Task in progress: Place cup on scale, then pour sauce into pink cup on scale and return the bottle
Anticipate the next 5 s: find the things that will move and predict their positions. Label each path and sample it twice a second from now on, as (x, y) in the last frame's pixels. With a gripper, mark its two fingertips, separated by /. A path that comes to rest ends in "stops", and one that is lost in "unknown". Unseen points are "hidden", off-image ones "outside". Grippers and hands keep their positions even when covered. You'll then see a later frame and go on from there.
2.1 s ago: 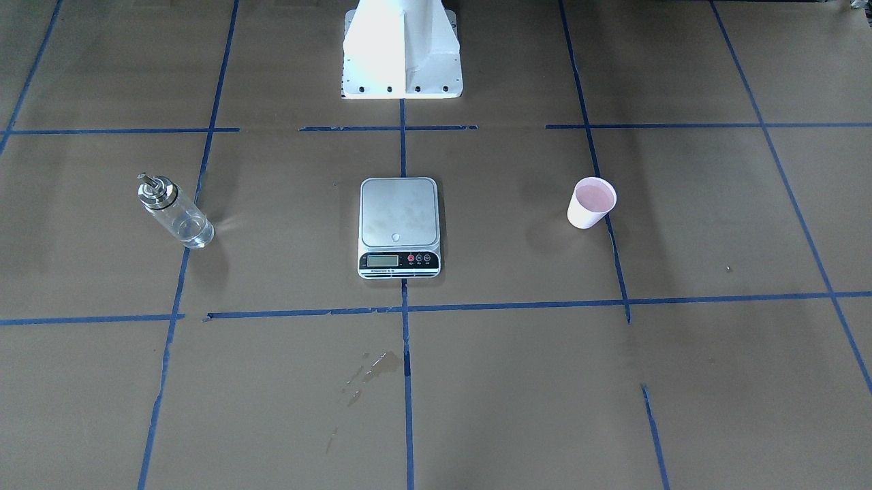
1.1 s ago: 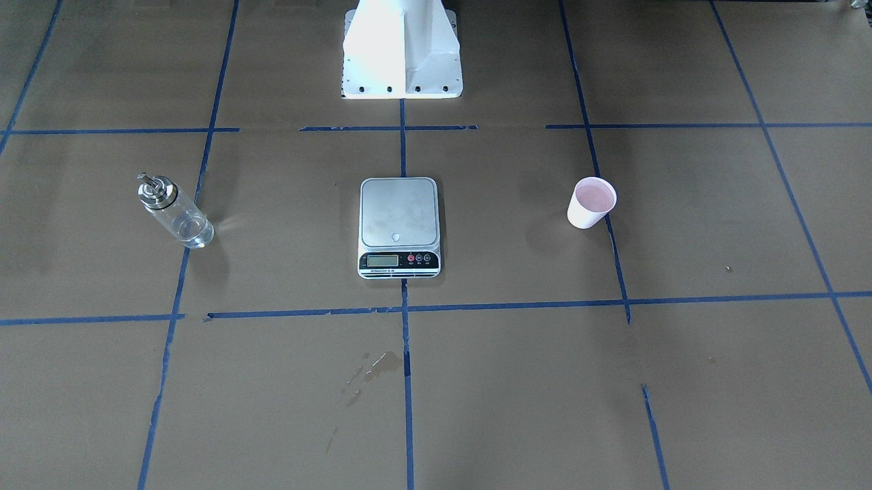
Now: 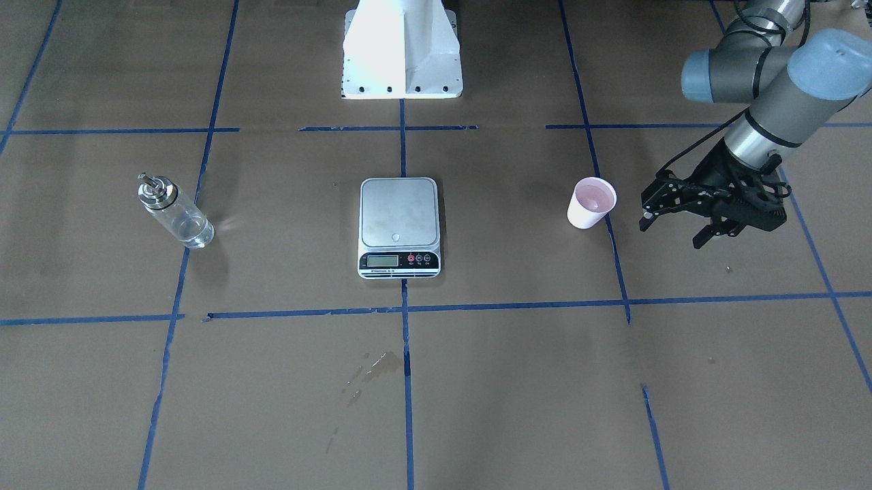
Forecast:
pink cup: (590, 203) (590, 203) (590, 203) (590, 203) (590, 203) (590, 203) (572, 200) (546, 196) (520, 192) (479, 192) (430, 193)
robot's left gripper: (692, 245)/(643, 229) (705, 227)/(658, 219) (671, 203)/(628, 199) (648, 194)/(606, 191) (632, 195)/(592, 193) (627, 199)/(593, 198) (611, 200)/(601, 200) (604, 194)/(603, 194) (567, 184)/(566, 184) (467, 184)/(465, 185) (414, 183)/(413, 183)

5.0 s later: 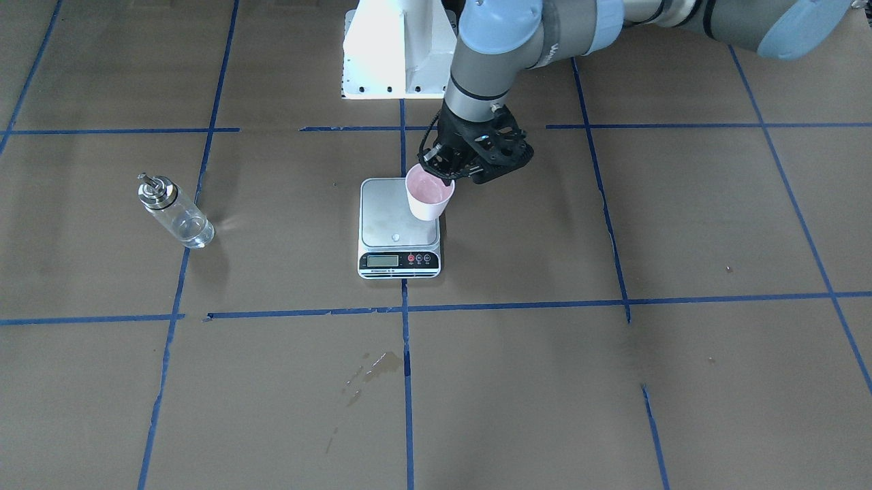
pink cup: (429, 193) (417, 197) (405, 201) stops
robot's left gripper: (414, 183)/(413, 184) (413, 192)/(412, 192) (424, 192)/(413, 195) (438, 170)/(393, 179) (469, 170)/(418, 177) (547, 185)/(492, 189) (643, 200)/(584, 198) (783, 214)/(717, 199) outside/(820, 211) outside/(842, 210) outside/(844, 212)
robot's right gripper: outside outside outside outside outside (36, 61)/outside (121, 92)/(70, 94) (169, 123)/(116, 123) (193, 157)/(140, 158) (209, 191)/(157, 190) (213, 209)/(161, 206)

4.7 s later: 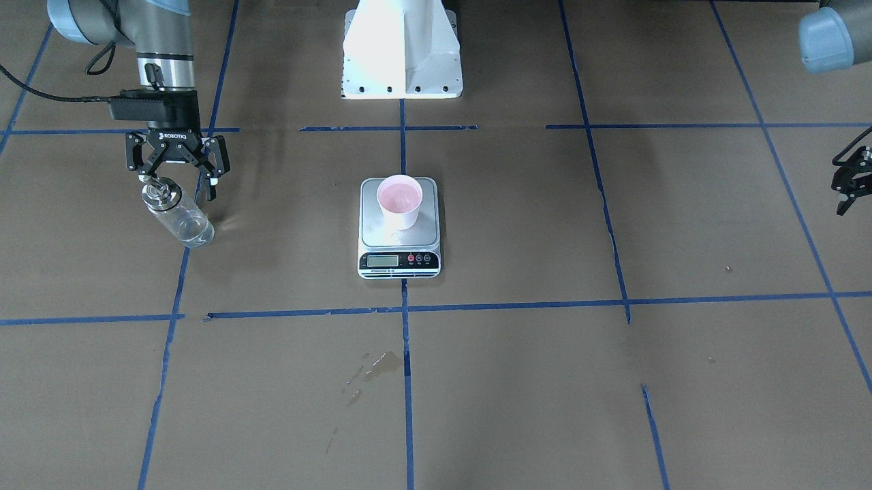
clear bottle with metal spout: (180, 214) (180, 215) (181, 216) (180, 216) (177, 216) (174, 216) (177, 210) (199, 203) (226, 197) (251, 191) (275, 187)
robot's left gripper: outside/(843, 211) outside/(845, 214) outside/(845, 215) outside/(845, 215) outside/(845, 216) outside/(845, 216) outside outside outside outside outside
robot's right gripper: (211, 199)/(158, 197) (213, 214)/(161, 212) (211, 220)/(159, 217) (216, 227)/(165, 224) (213, 230)/(168, 229) (201, 232)/(162, 232) (202, 229)/(158, 230) (230, 223)/(185, 225) (242, 217)/(200, 218) (268, 211)/(234, 209) (286, 204)/(259, 197)

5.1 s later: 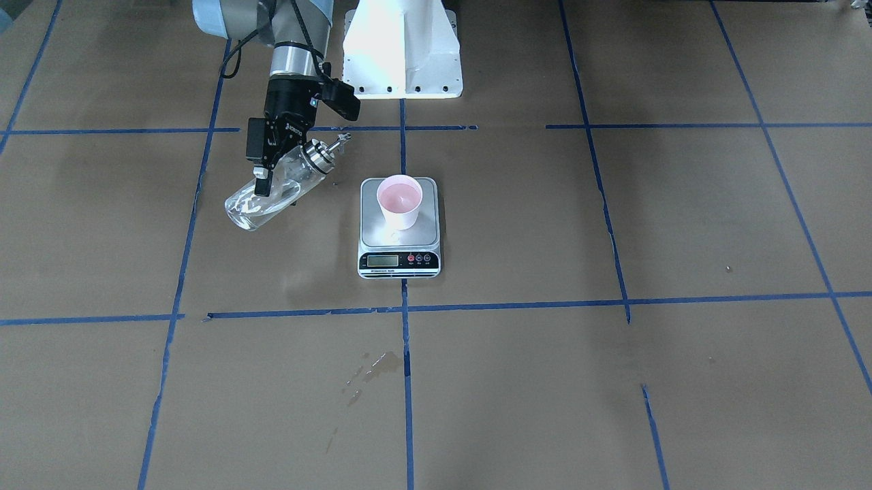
clear bottle with metal spout: (282, 185) (283, 186) (285, 188) (286, 189) (286, 189) (285, 189) (287, 187) (291, 182) (295, 177) (274, 181) (251, 186)
robot's right gripper: (288, 205)/(263, 198) (292, 209)/(275, 199) (282, 210)/(275, 197) (278, 211)/(279, 197) (275, 210)/(280, 196) (275, 210)/(280, 196) (281, 211)/(280, 197) (288, 214)/(278, 202) (299, 201)/(277, 192) (307, 180)/(271, 175) (304, 175)/(258, 175)

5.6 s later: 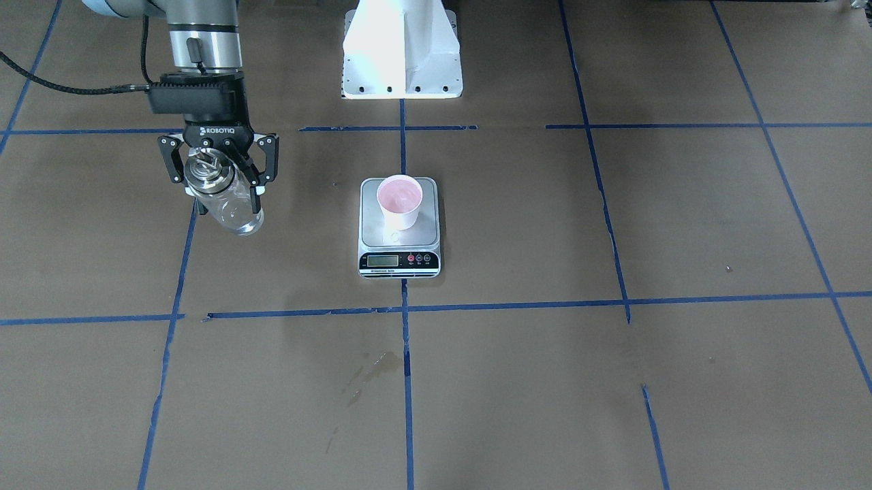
clear bottle with metal spout: (225, 192) (206, 202) (187, 212) (167, 223) (168, 221) (170, 220) (171, 219) stops
robot's right gripper: (255, 212)/(209, 213) (214, 233)/(174, 230) (180, 254)/(142, 250) (191, 241)/(153, 238) (191, 236)/(155, 233) (194, 235)/(159, 232) (195, 236)/(159, 233) (196, 235)/(161, 232) (199, 234)/(160, 230) (205, 228)/(154, 224) (206, 218)/(156, 215)

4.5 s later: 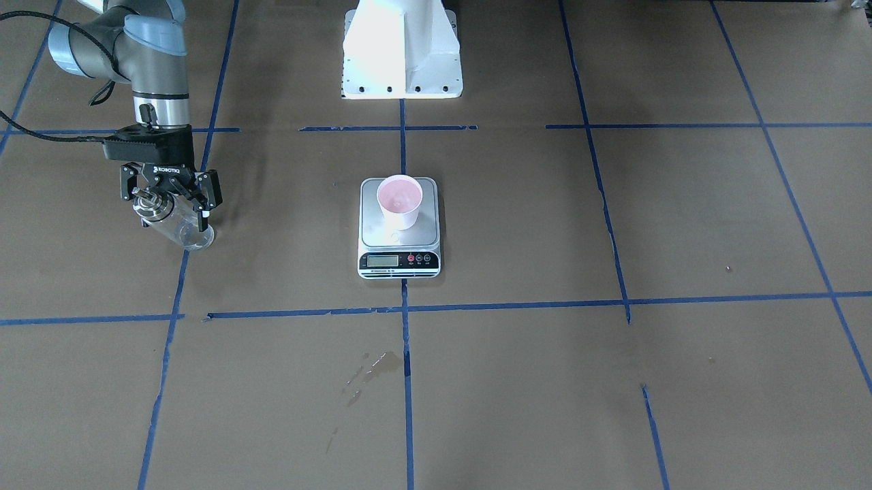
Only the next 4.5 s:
robot's right gripper: (204, 229)/(153, 224) (207, 219)/(156, 216) (209, 199)/(159, 197) (221, 148)/(172, 145) (242, 79)/(196, 81) (217, 51)/(171, 55) (131, 76)/(92, 80) outside outside outside

